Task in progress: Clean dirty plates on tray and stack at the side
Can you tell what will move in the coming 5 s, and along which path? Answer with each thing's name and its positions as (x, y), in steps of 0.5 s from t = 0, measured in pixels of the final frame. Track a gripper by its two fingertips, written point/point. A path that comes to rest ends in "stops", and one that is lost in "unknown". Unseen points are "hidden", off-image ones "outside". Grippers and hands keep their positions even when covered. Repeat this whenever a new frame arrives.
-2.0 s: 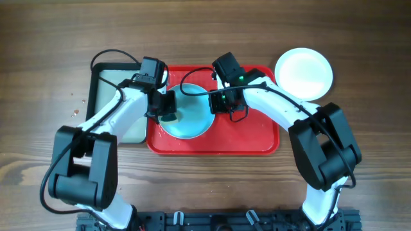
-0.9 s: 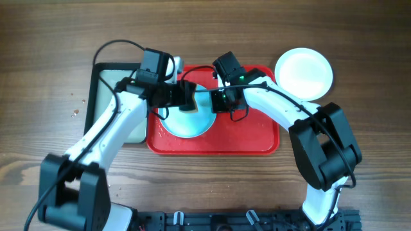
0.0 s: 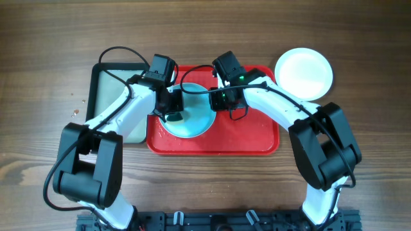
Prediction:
light blue plate: (187, 110) (187, 110) (187, 110) (187, 111) (187, 111) (187, 111) (187, 111) (186, 111) (186, 111) (180, 105) (153, 80)
green and yellow sponge: (175, 115) (172, 114) (173, 116) (171, 117) (171, 118) (182, 119) (193, 120) (166, 123) (138, 125) (116, 128) (115, 127)
robot's left gripper: (175, 108)/(175, 108) (171, 107)/(172, 107) (173, 109)/(173, 109) (178, 100)/(178, 100) (170, 113)/(170, 113) (182, 114)/(182, 113) (203, 113)/(203, 113) (116, 111)/(116, 111) (111, 121)/(111, 121) stops
robot's right gripper: (214, 105)/(217, 105) (215, 107)/(215, 107) (214, 107)/(215, 107) (214, 107)/(214, 107) (214, 107)/(214, 107) (214, 107)/(214, 107) (214, 107)/(214, 107) (213, 107)/(214, 107) (210, 104)/(214, 104) (217, 97)/(217, 97) (182, 44)/(183, 44)

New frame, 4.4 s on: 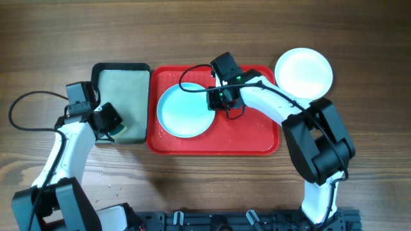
light blue plate: (186, 110) (158, 85) (131, 60) (112, 40) (125, 44) (162, 61) (204, 91) (235, 83) (292, 58) (305, 72) (304, 74)
green and yellow sponge: (116, 128) (116, 127) (115, 127) (115, 127) (116, 127) (118, 114) (124, 96) (129, 101) stops
robot's left gripper: (111, 120)/(111, 120) (111, 120)/(111, 120) (111, 120)/(111, 120) (111, 120)/(111, 120) (111, 120)/(111, 120) (111, 119)/(111, 119) (125, 95)/(126, 95) (122, 101)/(136, 101) (106, 85)/(137, 86) stops
robot's right gripper: (213, 105)/(213, 105) (199, 47)/(199, 47) (146, 33)/(146, 33) (123, 25)/(123, 25) (120, 27)/(120, 27) (194, 31)/(194, 31) (229, 83)/(229, 83) (239, 74)/(239, 74) (340, 62)/(341, 62) (334, 78)/(335, 78) (313, 73)/(333, 82)

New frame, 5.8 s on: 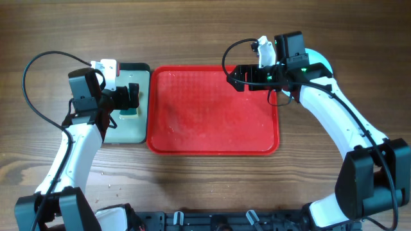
robot's left gripper: (106, 85)/(137, 86) (106, 85)/(137, 86) (106, 85)/(137, 86) (106, 85)/(137, 86) (106, 85)/(137, 86) (106, 85)/(137, 86) (106, 85)/(137, 86) (102, 79)/(134, 81) (59, 89)/(111, 94) (74, 144)/(123, 147) (96, 112)/(140, 120)
robot's right gripper: (228, 79)/(252, 77) (228, 79)/(252, 77) (236, 74)/(263, 72) (264, 88)/(300, 72) (290, 115)/(327, 105) (285, 121)/(320, 112) stops

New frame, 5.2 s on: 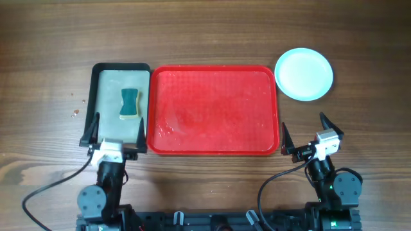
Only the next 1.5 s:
robot's left gripper: (100, 113)/(140, 118) (96, 124)/(131, 121) stops

